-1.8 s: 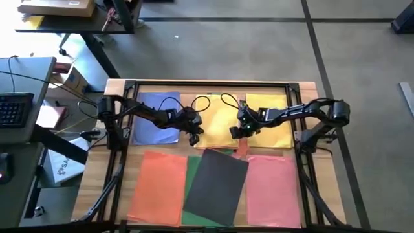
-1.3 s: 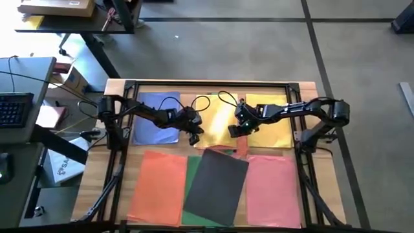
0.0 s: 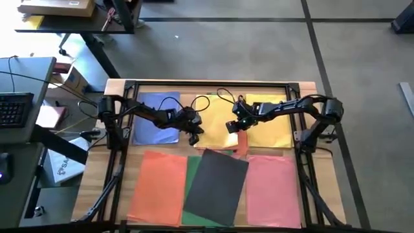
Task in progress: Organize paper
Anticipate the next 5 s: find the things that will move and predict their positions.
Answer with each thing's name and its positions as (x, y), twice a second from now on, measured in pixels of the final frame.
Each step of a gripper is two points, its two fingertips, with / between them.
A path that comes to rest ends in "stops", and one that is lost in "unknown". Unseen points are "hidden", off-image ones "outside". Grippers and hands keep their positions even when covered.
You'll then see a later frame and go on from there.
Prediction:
yellow paper sheet: (215, 121) (215, 121) (220, 118) (237, 119) (257, 122) (269, 123) (267, 123) (267, 121) stops
right gripper: (233, 132)/(235, 129) (232, 131)/(233, 129) (237, 128)/(238, 126) (252, 127)/(253, 125) (269, 127)/(270, 125) (279, 127)/(279, 125) (277, 127)/(278, 125) (276, 124)/(277, 122) (270, 127)/(271, 125) (269, 128)/(270, 126) (267, 129)/(269, 126)

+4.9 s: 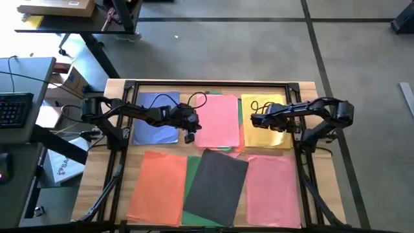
pink paper sheet: (217, 121) (217, 121) (217, 121) (214, 119) (211, 116) (206, 115) stops
green paper sheet: (219, 121) (218, 121) (218, 120) (215, 119) (212, 116) (208, 116) stops
right gripper: (268, 129)/(270, 126) (263, 131)/(264, 125) (258, 132)/(259, 125) (254, 132)/(255, 124) (250, 132)/(252, 124) (238, 131)/(239, 123) (232, 129)/(234, 122) (229, 129)/(231, 122) stops

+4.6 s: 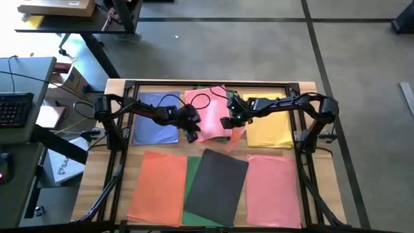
right gripper: (227, 127)/(229, 124) (227, 127)/(229, 123) (227, 126)/(229, 123) (226, 125)/(228, 122) (228, 124)/(230, 119) (229, 124)/(231, 118) (230, 114)/(234, 110) (230, 103)/(238, 101) (228, 100)/(236, 98) (225, 100)/(233, 98) (225, 101)/(232, 99)

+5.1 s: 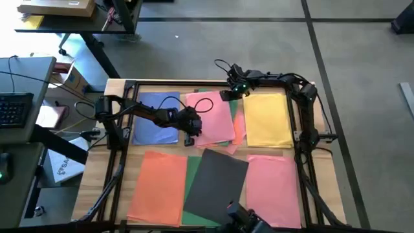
pink paper sheet: (210, 118) (210, 117) (210, 117) (210, 116) (212, 115) (211, 121) (207, 128) (208, 130) (209, 130) (216, 128) (226, 121)
left gripper: (201, 135)/(200, 132) (201, 135)/(200, 132) (201, 135)/(200, 132) (200, 135)/(199, 132) (198, 134)/(198, 132) (199, 125)/(199, 120) (204, 112)/(203, 102) (206, 111)/(205, 105) (206, 107)/(205, 103) (205, 103)/(204, 101) (203, 102)/(202, 98)
right gripper: (225, 101)/(232, 99) (226, 101)/(230, 99) (226, 100)/(229, 99) (226, 100)/(228, 98) (226, 99)/(228, 98) (222, 102)/(224, 101) (216, 113)/(218, 113) (215, 114)/(217, 114) (217, 111)/(219, 111) (219, 109)/(221, 109) (228, 109)/(230, 109)

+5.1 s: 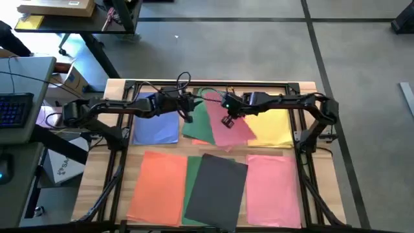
pink paper sheet: (228, 119) (252, 144) (257, 182) (255, 184) (254, 184) (257, 187) (260, 192) (262, 194) (262, 194) (264, 194) (276, 195)
left gripper: (203, 102)/(202, 97) (198, 104)/(197, 97) (198, 107)/(197, 100) (197, 117)/(197, 110) (200, 144)/(202, 138) (203, 161)/(206, 156) (205, 164)/(207, 159) (209, 166)/(210, 163) (213, 167)/(215, 164) (218, 166)/(220, 164) (217, 163)/(219, 161)
right gripper: (230, 109)/(232, 109) (256, 127)/(258, 126) (272, 163)/(274, 162) (266, 169)/(270, 164) (249, 172)/(253, 165) (242, 175)/(244, 168) (246, 178)/(248, 172) (243, 174)/(245, 169) (237, 169)/(240, 165) (237, 182)/(239, 177) (252, 194)/(254, 190)

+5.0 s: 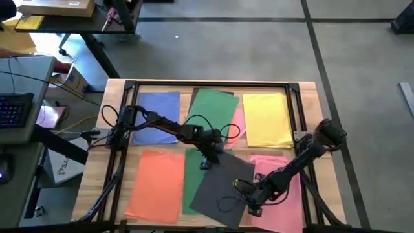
pink paper sheet: (276, 195) (275, 194) (274, 192) (275, 192) (275, 189) (275, 187) (275, 186) (275, 183) (273, 183) (273, 184) (272, 186)
black paper sheet: (223, 188) (222, 188) (220, 187) (220, 187) (219, 188) (218, 188) (218, 188) (218, 188) (217, 188) (215, 189) (212, 190)
left gripper: (217, 163)/(219, 161) (216, 163)/(217, 161) (214, 162)/(215, 161) (214, 162)/(215, 161) (213, 163)/(214, 161) (220, 163)/(222, 161) (223, 162)/(225, 160) (228, 158)/(231, 156) (239, 147)/(241, 145) (242, 151)/(245, 149) (246, 155)/(248, 153)
right gripper: (252, 194)/(254, 190) (260, 207)/(262, 204) (267, 220)/(269, 217) (273, 220)/(275, 217) (274, 217)/(276, 215) (272, 216)/(274, 213) (271, 215)/(273, 213) (269, 210)/(271, 209) (261, 200)/(263, 198) (264, 208)/(266, 206) (267, 216)/(269, 214)

